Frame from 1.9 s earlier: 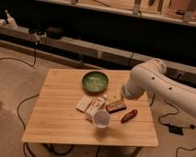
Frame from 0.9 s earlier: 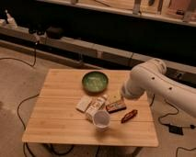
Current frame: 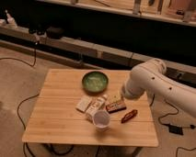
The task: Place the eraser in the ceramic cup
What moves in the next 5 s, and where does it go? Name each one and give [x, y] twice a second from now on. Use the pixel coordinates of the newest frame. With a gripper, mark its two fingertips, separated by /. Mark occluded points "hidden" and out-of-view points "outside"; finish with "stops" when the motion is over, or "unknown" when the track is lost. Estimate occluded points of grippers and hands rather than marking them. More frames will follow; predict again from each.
robot's right gripper: [134, 100]/[112, 104] [144, 93]/[120, 92] [146, 92]/[122, 90] [147, 91]/[124, 87] [144, 93]/[125, 81] [142, 95]/[125, 81] [133, 101]/[117, 86] [127, 105]/[112, 89] [127, 105]/[112, 89] [127, 106]/[111, 91] [125, 108]/[109, 94]

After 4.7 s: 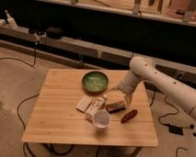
rectangular board eraser: [116, 107] [116, 107] [116, 107] [116, 107] [116, 107] [117, 108] [122, 98] [118, 90] [110, 93] [106, 97] [100, 105]
robot's right gripper: [126, 107]/[110, 93] [125, 108]/[109, 94] [121, 114]/[107, 99] [121, 115]/[109, 101] [120, 116]/[110, 105] [116, 113]/[112, 109] [121, 104]/[118, 100] [120, 95]/[115, 91] [112, 99]/[106, 96] [109, 103]/[103, 100] [104, 110]/[97, 109]

